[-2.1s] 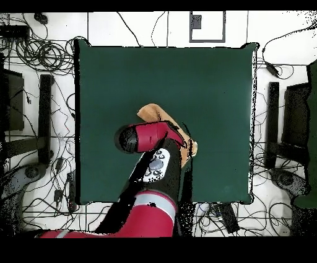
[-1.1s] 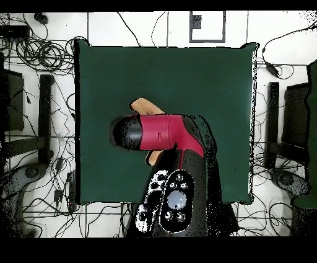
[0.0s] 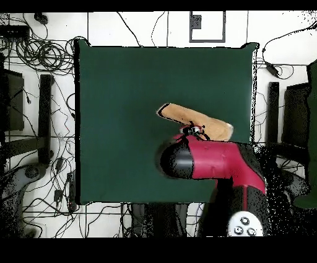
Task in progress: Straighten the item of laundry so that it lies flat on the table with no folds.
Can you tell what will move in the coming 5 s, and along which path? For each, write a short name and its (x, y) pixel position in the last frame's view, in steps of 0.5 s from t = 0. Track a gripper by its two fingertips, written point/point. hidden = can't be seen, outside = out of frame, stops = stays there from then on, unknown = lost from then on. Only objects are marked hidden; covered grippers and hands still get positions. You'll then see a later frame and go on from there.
orange towel: (198, 132) (217, 148) (202, 149) (178, 144) (175, 142) (178, 141) (184, 139) (187, 137) (195, 135) (201, 135) (202, 135)
gripper: (204, 136)/(204, 136) (226, 157)/(226, 157) (190, 152)/(190, 153) (164, 146)/(164, 146) (161, 141)/(161, 141) (169, 138)/(169, 138) (173, 136)/(174, 138) (176, 132)/(180, 140) (183, 133)/(187, 141) (198, 136)/(201, 146) (198, 135)/(201, 145)

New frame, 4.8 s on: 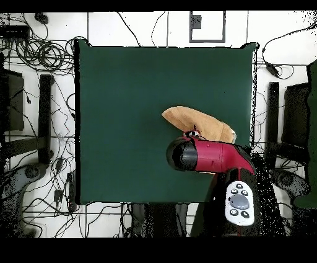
gripper: (199, 136)/(202, 146) (194, 135)/(197, 144) (190, 132)/(193, 141) (187, 136)/(190, 145) (183, 136)/(186, 144) (179, 134)/(183, 142) (174, 135)/(178, 142) (175, 134)/(180, 142) (175, 134)/(180, 142) stops

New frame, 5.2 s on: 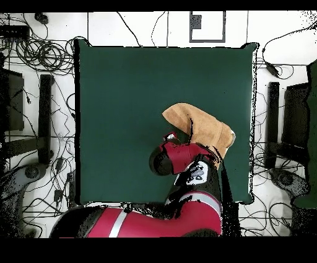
orange towel: (202, 134) (202, 134) (202, 134) (206, 136) (213, 140) (216, 143) stops
gripper: (178, 134)/(182, 142) (178, 134)/(183, 142) (181, 135)/(186, 142) (190, 139)/(194, 146) (206, 151)/(211, 159) (214, 160)/(219, 168) (212, 162)/(217, 169) (213, 162)/(218, 169) (215, 161)/(221, 168) stops

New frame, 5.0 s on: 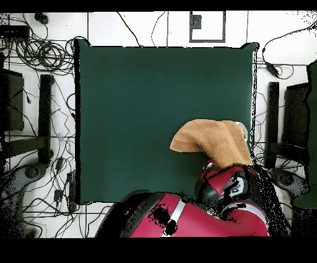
orange towel: (217, 143) (218, 143) (218, 142) (218, 142) (218, 141) (218, 139) stops
gripper: (216, 160)/(223, 166) (216, 160)/(224, 165) (218, 160)/(225, 164) (217, 159)/(225, 164) (217, 159)/(225, 164) (217, 159)/(225, 163) (217, 159)/(225, 163) (217, 158)/(226, 161) (217, 158)/(226, 159) (217, 158)/(226, 159) (217, 159)/(225, 162)

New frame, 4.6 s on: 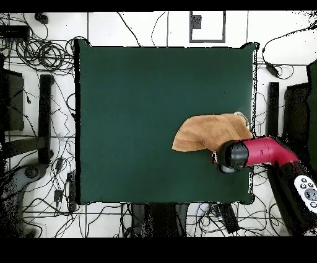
gripper: (217, 158)/(226, 160) (217, 159)/(225, 162) (216, 159)/(224, 164) (214, 160)/(220, 167) (209, 159)/(214, 167) (198, 153)/(202, 161) (190, 147)/(193, 156) (189, 148)/(192, 157) (189, 148)/(191, 157) (187, 145)/(190, 154) (187, 139)/(190, 148)

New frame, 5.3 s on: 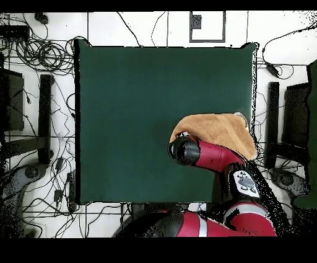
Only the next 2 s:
gripper: (187, 138)/(190, 146) (186, 136)/(189, 145) (186, 136)/(189, 144) (187, 137)/(187, 137) (187, 137)/(187, 137)

